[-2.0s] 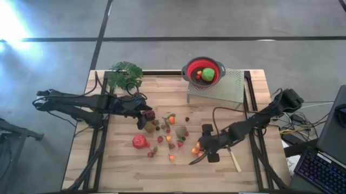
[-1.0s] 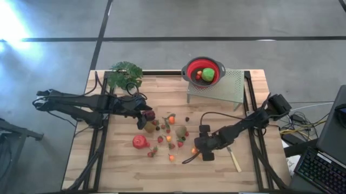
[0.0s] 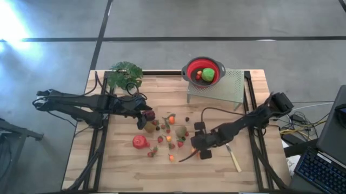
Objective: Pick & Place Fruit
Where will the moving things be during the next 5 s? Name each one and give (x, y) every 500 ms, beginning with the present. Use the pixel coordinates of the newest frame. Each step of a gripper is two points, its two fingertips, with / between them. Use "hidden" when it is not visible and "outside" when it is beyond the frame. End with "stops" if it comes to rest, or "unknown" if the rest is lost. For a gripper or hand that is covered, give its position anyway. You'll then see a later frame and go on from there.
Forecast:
yellow-red cherry: hidden hidden (197, 85) (198, 69) (197, 66) hidden (195, 75) stops
robot's right gripper: (193, 144)/(192, 139) (191, 121)/(191, 117) (197, 84)/(198, 80) (197, 67)/(199, 64) (196, 67)/(198, 63) (196, 66)/(200, 61) (195, 74)/(199, 66) (195, 108)/(196, 100) (202, 134)/(202, 128) (204, 142)/(204, 137) (208, 153)/(207, 150)

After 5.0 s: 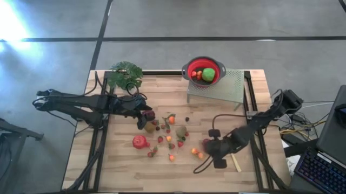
red cherry: (205, 149) hidden hidden hidden hidden hidden hidden (190, 141) (178, 158) (182, 170) (190, 180)
robot's right gripper: (208, 153)/(207, 150) (207, 154)/(206, 151) (206, 153)/(206, 147) (205, 151)/(205, 145) (205, 151)/(205, 146) (204, 151)/(204, 147) (203, 148)/(202, 145) (197, 122)/(196, 122) (195, 135)/(195, 133) (196, 156)/(195, 154) (196, 160)/(195, 155)

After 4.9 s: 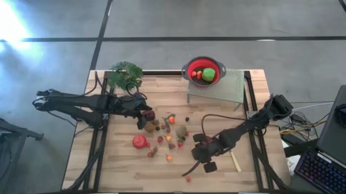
red cherry: (188, 179) (197, 182) stops
yellow-red cherry: hidden hidden hidden hidden (200, 155) (200, 155) hidden hidden hidden (194, 85) (198, 72)
robot's right gripper: (196, 160)/(194, 155) (200, 160)/(198, 153) (200, 161)/(199, 154) (200, 160)/(199, 152) (199, 157)/(199, 150) (200, 155)/(199, 151) (201, 159)/(200, 156) (198, 150)/(197, 146) (192, 126)/(191, 122) (193, 93)/(193, 89) (198, 74)/(199, 71)

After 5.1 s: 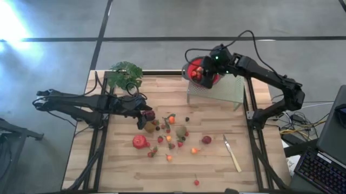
robot's right gripper: (199, 71)/(200, 68) (200, 65)/(202, 62) (200, 66)/(202, 63) (200, 68)/(202, 65) (199, 69)/(202, 64) (196, 81)/(197, 77) (199, 122)/(199, 120) (202, 153)/(201, 151) (199, 174)/(196, 170) (198, 183)/(191, 177) (198, 184)/(193, 180)

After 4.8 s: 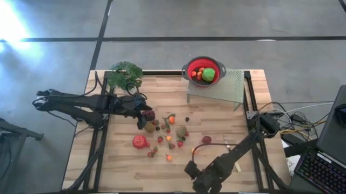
robot's right gripper: (198, 185)/(192, 179) (198, 184)/(193, 179) (198, 184)/(193, 180) (197, 183)/(194, 180) (197, 184)/(194, 181) (198, 176)/(195, 173) (194, 153)/(192, 149) (193, 109)/(193, 104) (198, 71)/(200, 67) (197, 69)/(200, 66) (199, 72)/(202, 68)

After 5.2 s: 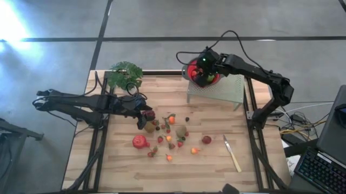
robot's right gripper: (199, 74)/(203, 68) (206, 76)/(209, 72) (209, 86)/(210, 83) (214, 115)/(214, 114) (218, 133)/(218, 133) (216, 139)/(216, 138) (209, 145)/(208, 139) (208, 146)/(206, 137) stops

